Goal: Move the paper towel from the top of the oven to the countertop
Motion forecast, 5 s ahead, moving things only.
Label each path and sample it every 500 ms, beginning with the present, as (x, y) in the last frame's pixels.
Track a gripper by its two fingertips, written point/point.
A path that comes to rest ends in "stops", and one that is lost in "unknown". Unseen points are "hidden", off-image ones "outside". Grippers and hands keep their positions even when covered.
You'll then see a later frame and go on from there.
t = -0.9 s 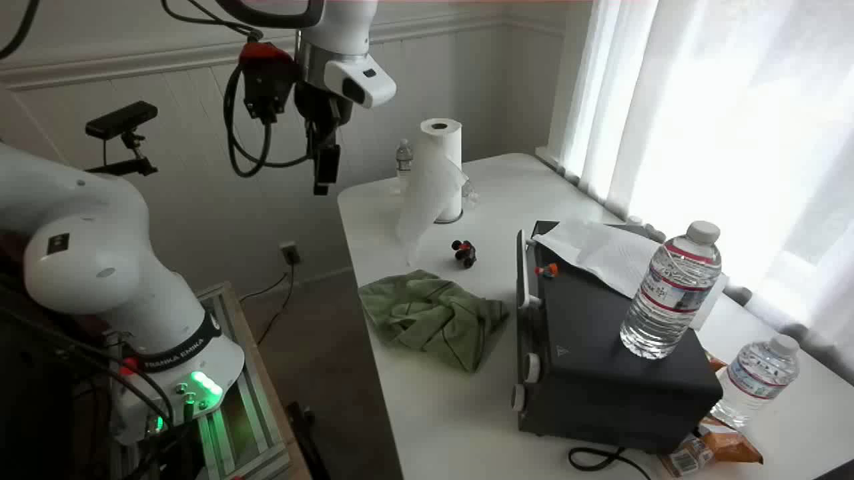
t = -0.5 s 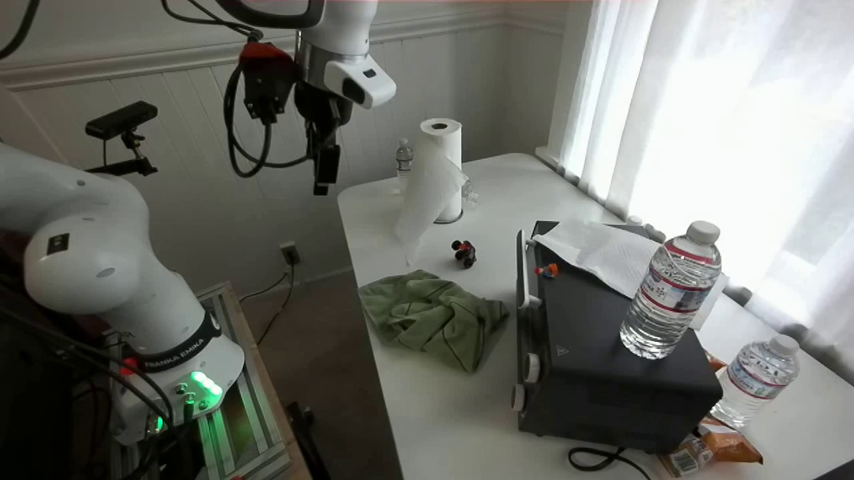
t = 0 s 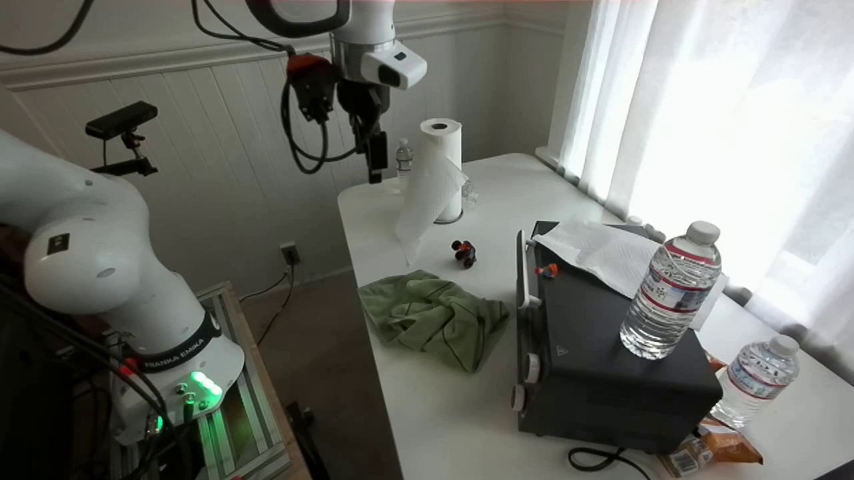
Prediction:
gripper: (376, 182)/(364, 155) (461, 144)/(445, 123) (553, 136)/(535, 112) (602, 181)/(583, 152) (608, 182)/(589, 153) (640, 239)/(622, 208) (625, 274)/(611, 242) (613, 280)/(599, 250) (609, 282)/(590, 251) (615, 280)/(597, 257) (606, 266)/(601, 260)

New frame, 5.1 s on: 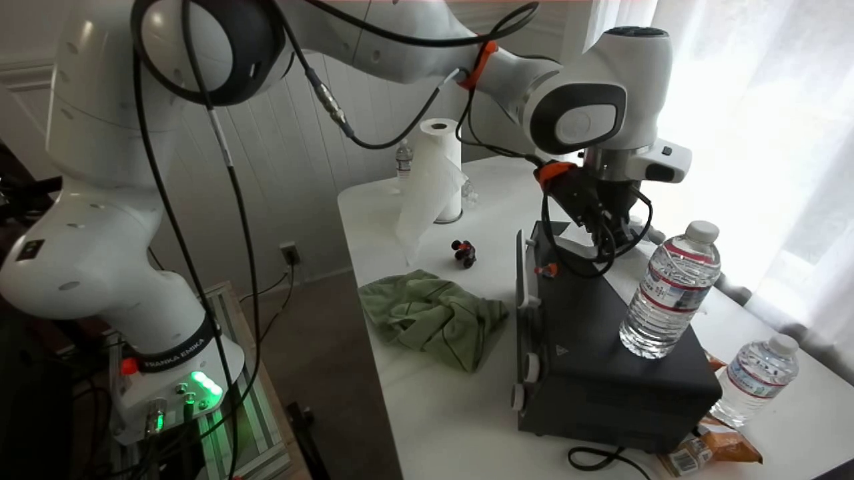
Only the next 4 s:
white paper towel sheet: (630, 263) (599, 244) (564, 225) (542, 219) (513, 218) (491, 224) (487, 229) stops
gripper: (603, 263)/(600, 260) (570, 235)/(570, 234) (513, 213)/(512, 212) (493, 214)/(492, 213) (489, 217)/(488, 216) (476, 233)/(475, 233) (486, 223)/(481, 223) (498, 217)/(475, 216) (501, 199)/(469, 191)

